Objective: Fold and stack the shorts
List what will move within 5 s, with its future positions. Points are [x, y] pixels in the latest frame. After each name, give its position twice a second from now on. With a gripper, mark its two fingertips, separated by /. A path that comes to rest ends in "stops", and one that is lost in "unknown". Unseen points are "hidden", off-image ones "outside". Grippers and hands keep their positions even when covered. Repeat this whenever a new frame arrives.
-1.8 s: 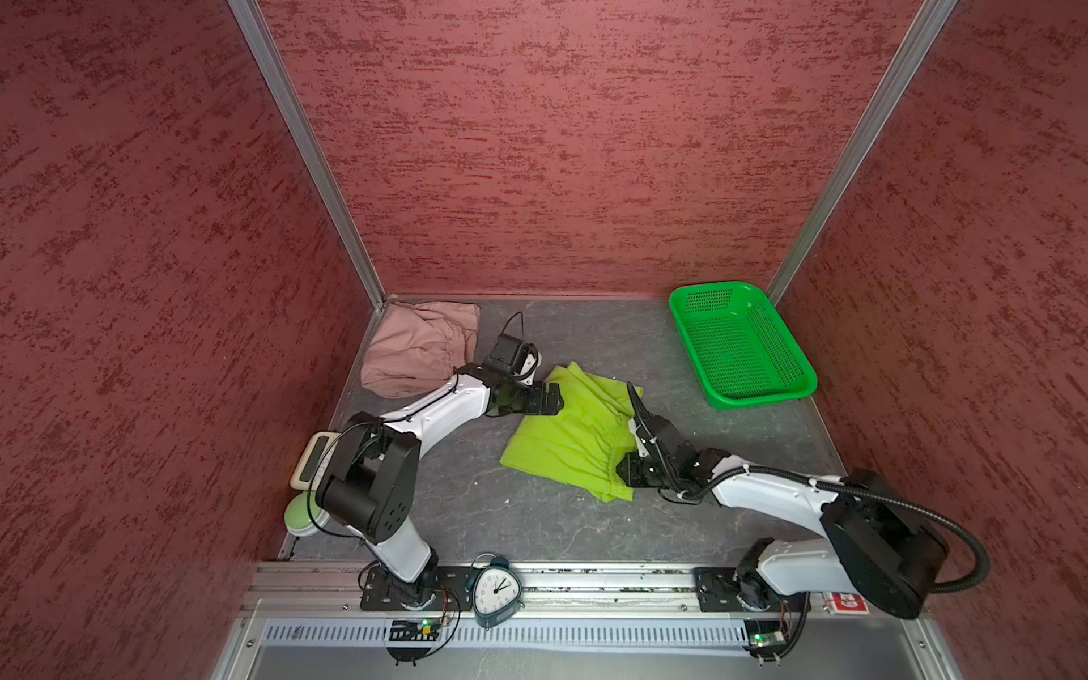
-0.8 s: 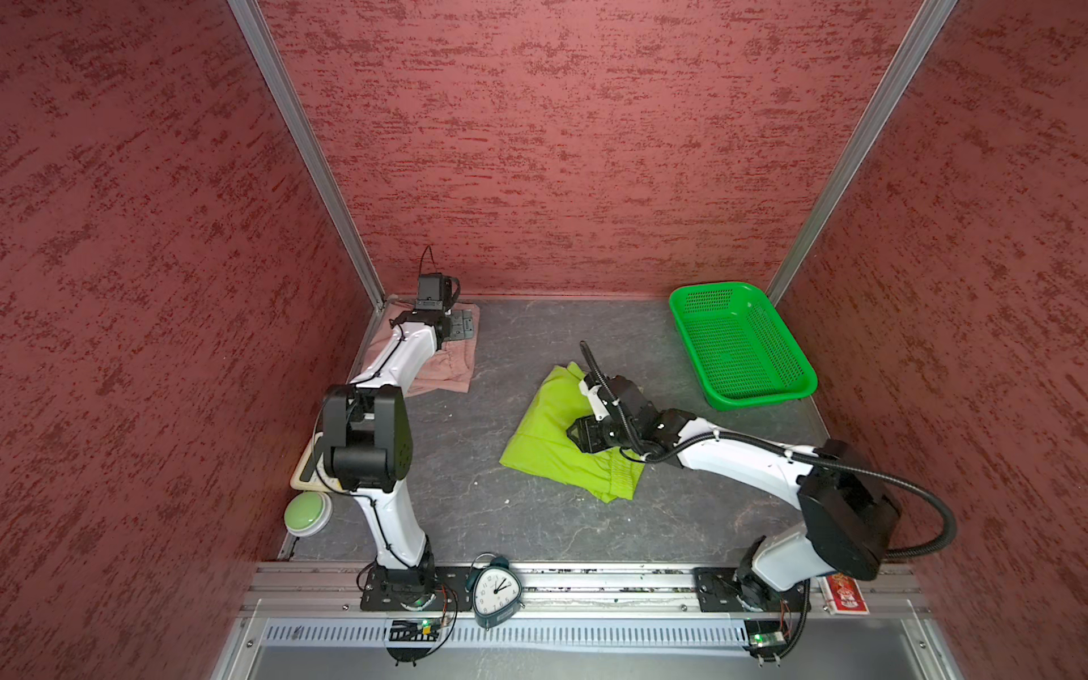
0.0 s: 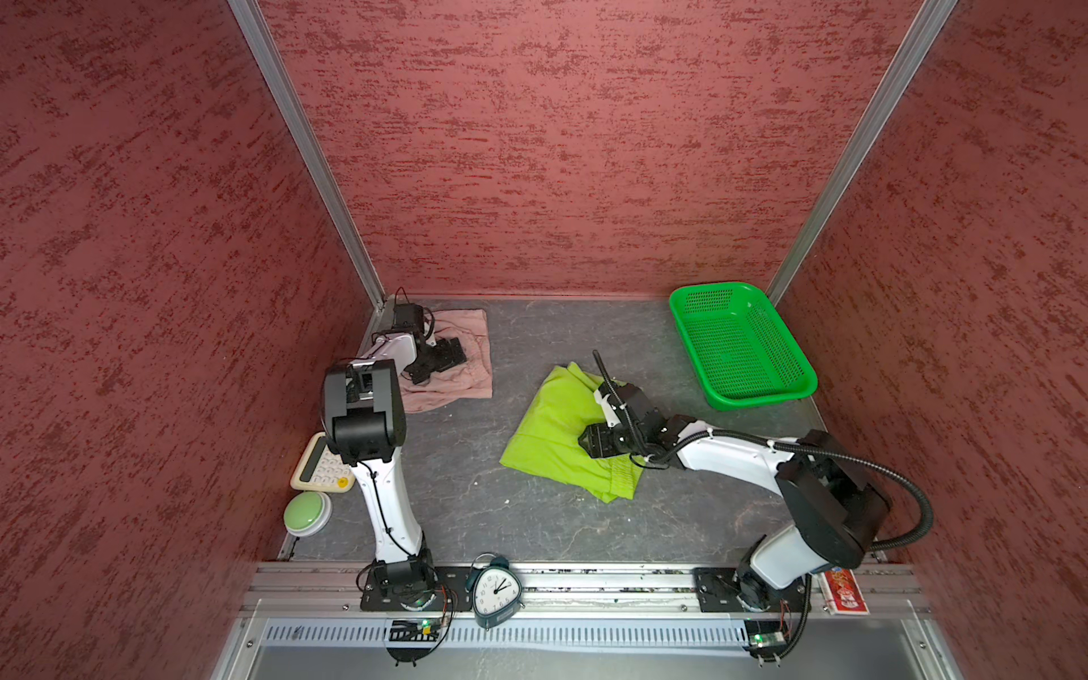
lime green shorts: [576, 432] [603, 434] [615, 435] [615, 435] [615, 435] [617, 434] [619, 436] [620, 436] [615, 434] [611, 427] [597, 397]
dusty pink shorts: [435, 359] [481, 390] [498, 409] stops
robot's left gripper: [434, 373]/[466, 358] [493, 405]/[527, 397] [492, 412]/[530, 406] [536, 414]/[573, 416] [553, 442]/[587, 447] [567, 441]/[599, 446] [594, 445]/[602, 446] [601, 433]/[604, 434] [598, 429]/[601, 429] [596, 434]/[599, 434] [598, 377]/[600, 377]
robot's right gripper: [580, 440]/[603, 437] [628, 435]/[653, 438] [645, 425]/[674, 429] [670, 439]/[704, 453] [666, 444]/[698, 462] [658, 433]/[686, 450] [657, 438]/[671, 449] [660, 442]/[687, 463] [652, 440]/[675, 462] [645, 452]/[647, 455] [640, 420]/[653, 432]

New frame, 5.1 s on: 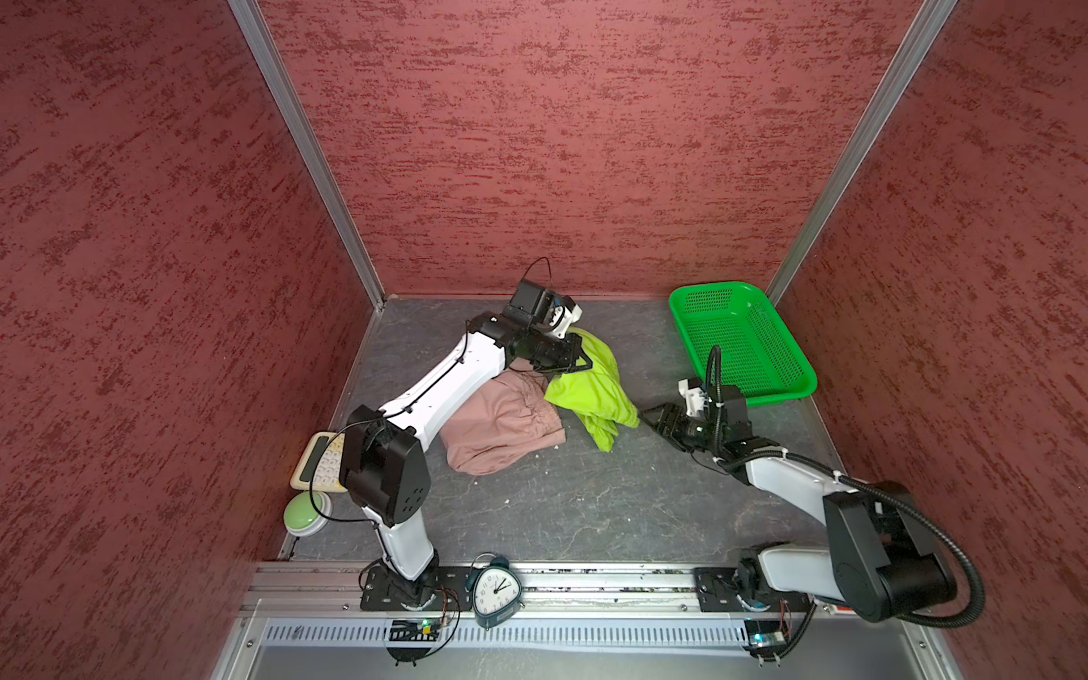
lime green shorts: [590, 386] [578, 345] [529, 388] [514, 385] [509, 364] [480, 410] [481, 421] [526, 353] [511, 372] [479, 419] [458, 434]
dusty pink shorts: [496, 413] [496, 413] [493, 415] [471, 429] [471, 430] [471, 431] [471, 433] [470, 433] [464, 440] [457, 447] [452, 449]
robot's left gripper: [589, 366]/[591, 366] [574, 320]/[576, 320] [520, 370]/[522, 369] [502, 363]/[504, 362] [496, 339]/[498, 339] [461, 399]/[464, 399] [460, 425]/[462, 423] [510, 314]/[512, 314] [471, 376]/[473, 374] [458, 424]/[469, 415] [397, 437]/[431, 405]
robot's right gripper: [639, 414]/[652, 425] [638, 410]/[652, 419] [639, 407]/[652, 415] [641, 403]/[657, 410] [639, 404]/[656, 410] [625, 401]/[644, 404] [550, 397]/[571, 389] [562, 392]/[586, 384] [578, 385]/[605, 378] [537, 399]/[562, 377] [489, 472]/[507, 437]

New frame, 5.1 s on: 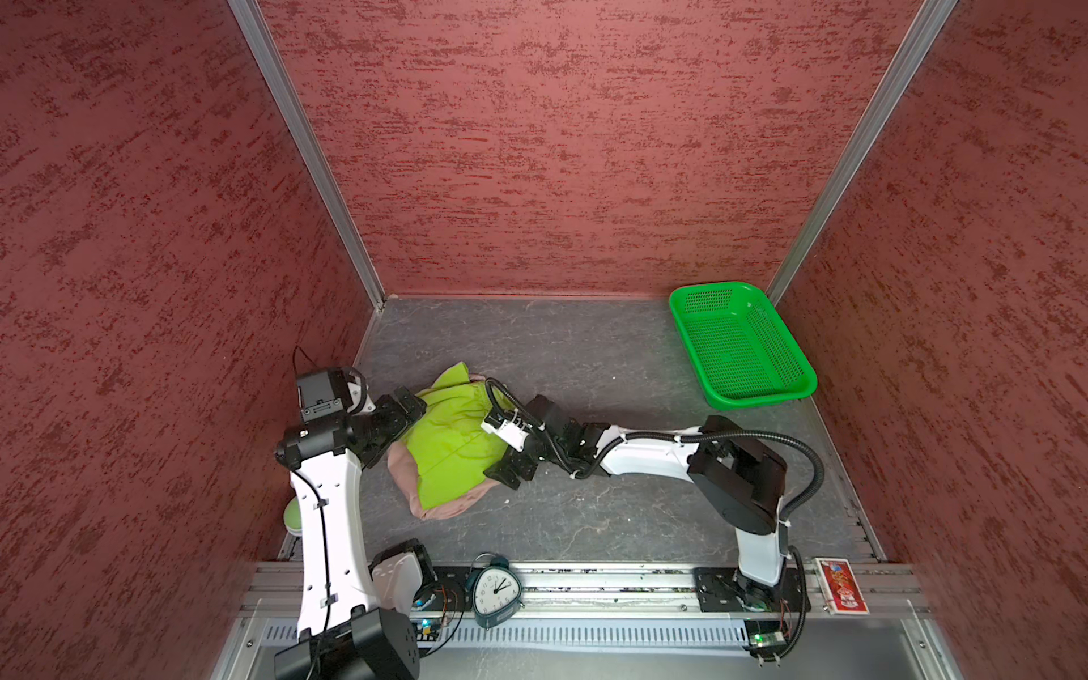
lime green shorts: [454, 435] [454, 435] [454, 435] [453, 434] [447, 428] [441, 425] [443, 425] [460, 426] [476, 427] [472, 421] [468, 418]
dusty pink shorts: [451, 449] [451, 449] [451, 449] [450, 448] [442, 445] [436, 442] [441, 442] [458, 443] [476, 444] [470, 439] [468, 437]
robot's left gripper: [391, 439]/[425, 405] [397, 447]/[417, 408] [407, 437]/[422, 406] [411, 448]/[422, 420] [408, 382]/[413, 378] [405, 397]/[410, 393] [398, 395]/[402, 391] [425, 398]/[429, 395] [418, 406]/[426, 399] [424, 396]/[431, 390] [424, 398]/[432, 391]
robot's right gripper: [487, 470]/[505, 435] [491, 465]/[511, 430] [493, 467]/[513, 432] [493, 468]/[514, 433] [491, 473]/[511, 440] [492, 463]/[516, 432] [501, 445]/[501, 445] [545, 444]/[546, 443] [546, 449]/[568, 429] [489, 473]/[506, 437] [484, 448]/[485, 447]

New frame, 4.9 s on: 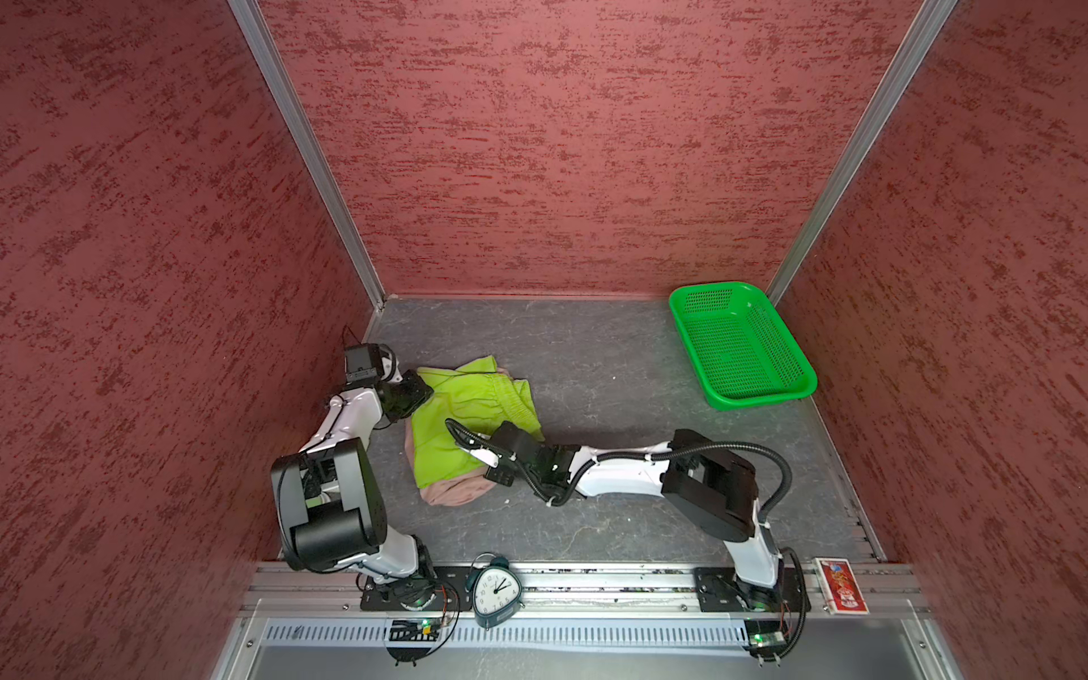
lime green shorts: [469, 418] [465, 420] [463, 424] [476, 428] [473, 425] [460, 385] [444, 342] [434, 333] stops
dusty pink shorts: [468, 437] [468, 438] [470, 440] [476, 440] [475, 439] [460, 399] [443, 357] [433, 347] stops
robot's left gripper: [425, 397]/[433, 390] [415, 401]/[426, 392] [394, 411]/[427, 385] [465, 395]/[494, 383] [478, 435]/[502, 421] [457, 394]/[484, 380] [433, 351]/[467, 343] [417, 336]/[452, 329] [410, 370]/[453, 360] [411, 400]/[454, 391] [425, 381]/[465, 378]
robot's right gripper: [483, 445]/[484, 443] [486, 458]/[491, 444] [486, 466]/[499, 437] [541, 412]/[558, 397] [581, 405]/[601, 393] [583, 406]/[603, 396] [581, 400]/[602, 391] [591, 389]/[619, 379] [717, 357]/[761, 368] [718, 390]/[760, 400] [710, 378]/[752, 384]

